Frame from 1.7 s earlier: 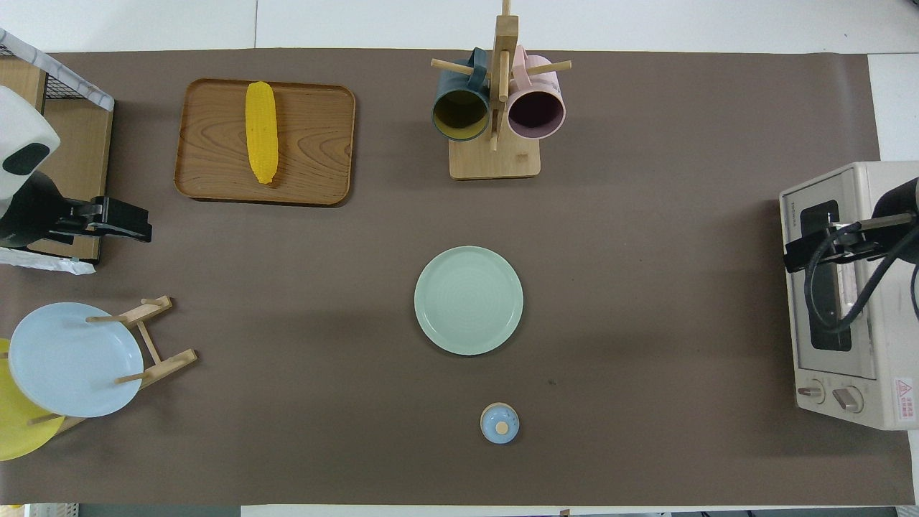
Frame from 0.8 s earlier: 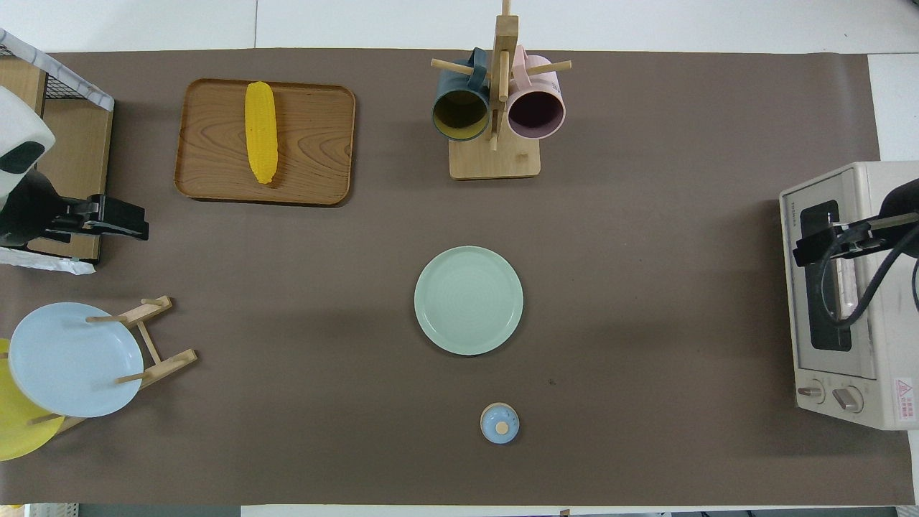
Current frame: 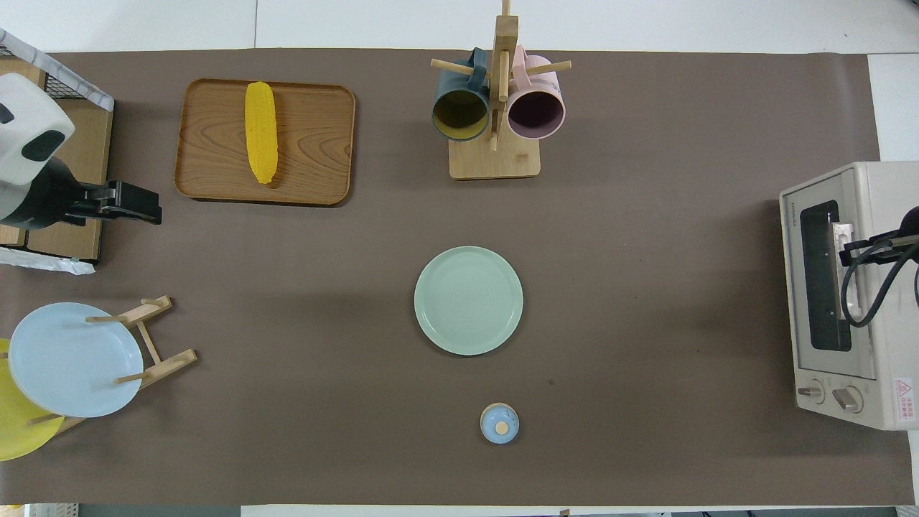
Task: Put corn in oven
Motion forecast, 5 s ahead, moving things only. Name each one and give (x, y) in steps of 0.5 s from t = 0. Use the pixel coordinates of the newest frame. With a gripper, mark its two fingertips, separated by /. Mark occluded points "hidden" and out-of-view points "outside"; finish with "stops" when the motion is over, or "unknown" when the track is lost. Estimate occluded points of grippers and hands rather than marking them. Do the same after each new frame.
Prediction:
yellow corn cob: (261, 132) (261, 132) (261, 132) (261, 132) (261, 132) (260, 132) (261, 133) (261, 127) (266, 134) (323, 197) (401, 271)
toaster oven door: (829, 273) (829, 273) (828, 273) (814, 275) (802, 276) (796, 276) (790, 277) (769, 279) (744, 281) stops
robot's left gripper: (152, 213)/(80, 215) (222, 181)/(160, 180) (253, 156)/(197, 154) (266, 135)/(213, 132) (278, 128)/(228, 124) (278, 127)/(238, 125) (273, 125)/(245, 124) (279, 122)/(252, 123) (271, 118)/(240, 119) (343, 191)/(309, 194) (419, 256)/(386, 258)
robot's right gripper: (847, 258)/(846, 258) (851, 258)/(850, 258) (850, 258)/(850, 258) (809, 258)/(809, 258) (762, 251)/(761, 252) (739, 253)/(738, 254) (729, 255)/(729, 255) (710, 256)/(710, 256) (690, 267)/(689, 267) stops

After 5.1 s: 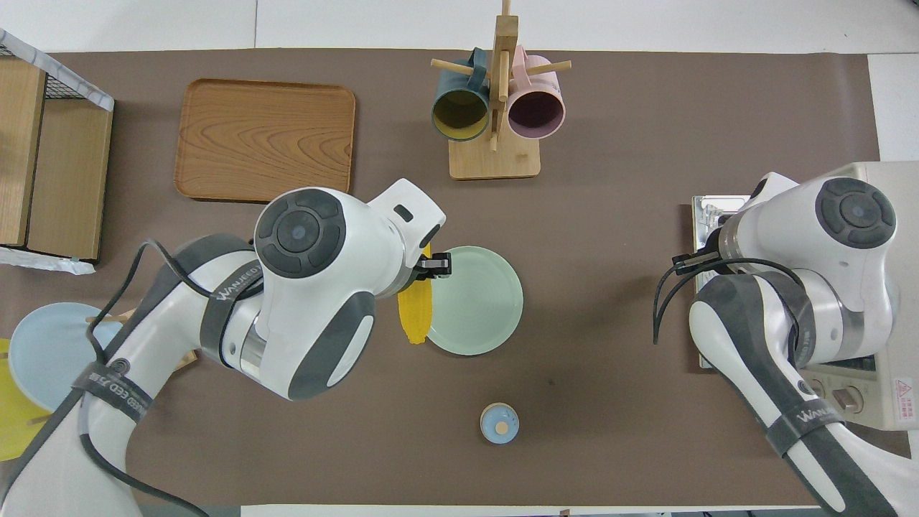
yellow corn cob: (415, 286) (440, 303) (461, 307) (465, 303) stops
robot's left gripper: (431, 268)/(398, 270) (454, 286)/(422, 287) (476, 293)/(445, 294) (480, 290)/(451, 291) (479, 285)/(450, 287) (478, 266)/(426, 270) (429, 222)/(372, 231) (313, 184)/(251, 191) (238, 180)/(172, 183) (200, 182)/(131, 185) (187, 191)/(116, 195)
robot's right gripper: (694, 263)/(688, 265) (695, 262)/(669, 268) (689, 261)/(651, 270) (694, 258)/(640, 269) (693, 260)/(639, 271) (693, 261)/(639, 272) (660, 263)/(605, 273) (565, 274)/(507, 283) (445, 287)/(391, 291) (428, 298)/(399, 300) (422, 303)/(419, 303)

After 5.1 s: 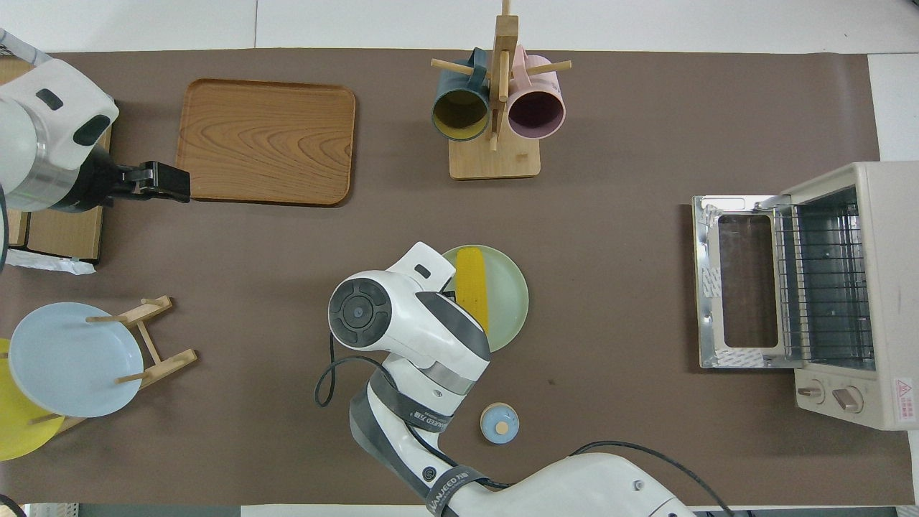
yellow corn cob: (471, 299) (541, 266) (629, 234) hidden hidden hidden hidden hidden hidden (806, 280) (804, 279)
pale green plate: (475, 299) (531, 266) (622, 236) hidden hidden hidden hidden hidden (814, 276) stops
robot's left gripper: (181, 191)/(110, 196) (156, 210)/(84, 211) (152, 213)/(80, 214) (150, 213)/(78, 215) (154, 214)/(82, 216) (158, 216)/(87, 214) (159, 217)/(88, 214) (159, 217)/(87, 214) (149, 215)/(77, 214) stops
robot's right gripper: (425, 302)/(423, 302) (478, 274)/(476, 274) (574, 244)/(572, 245) (694, 254)/(692, 254) (761, 261)/(759, 262) (783, 281)/(781, 281) (786, 293)/(770, 297) (762, 285)/(745, 289) (691, 295)/(685, 296) (675, 314)/(674, 314) (691, 325)/(690, 325)

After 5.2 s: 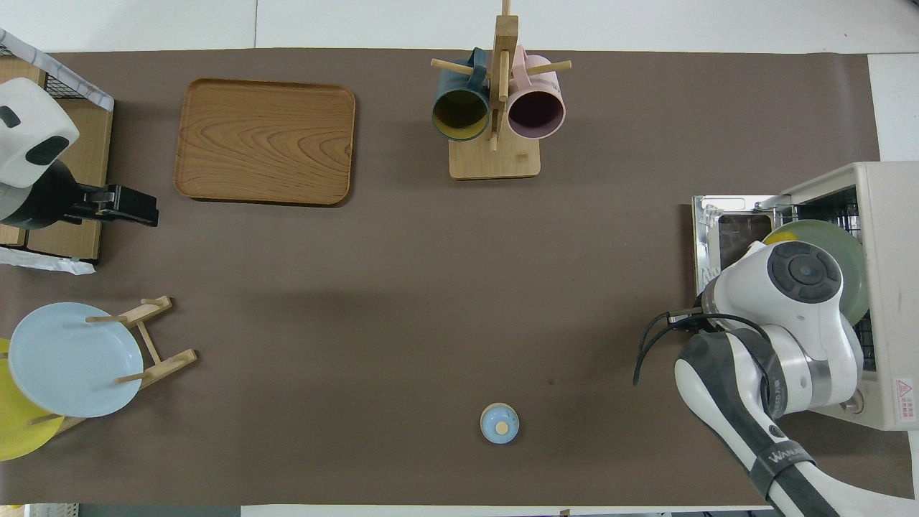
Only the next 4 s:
toaster oven door: (744, 281) (773, 279) (801, 276) (819, 273) (827, 273) stops
robot's right gripper: (690, 325)/(690, 325) (732, 312)/(731, 312) (803, 299)/(802, 299) (833, 297)/(833, 297) (864, 289)/(848, 295) (859, 265)/(814, 282) (877, 232)/(806, 257) (873, 241)/(801, 262) (872, 241)/(799, 262)

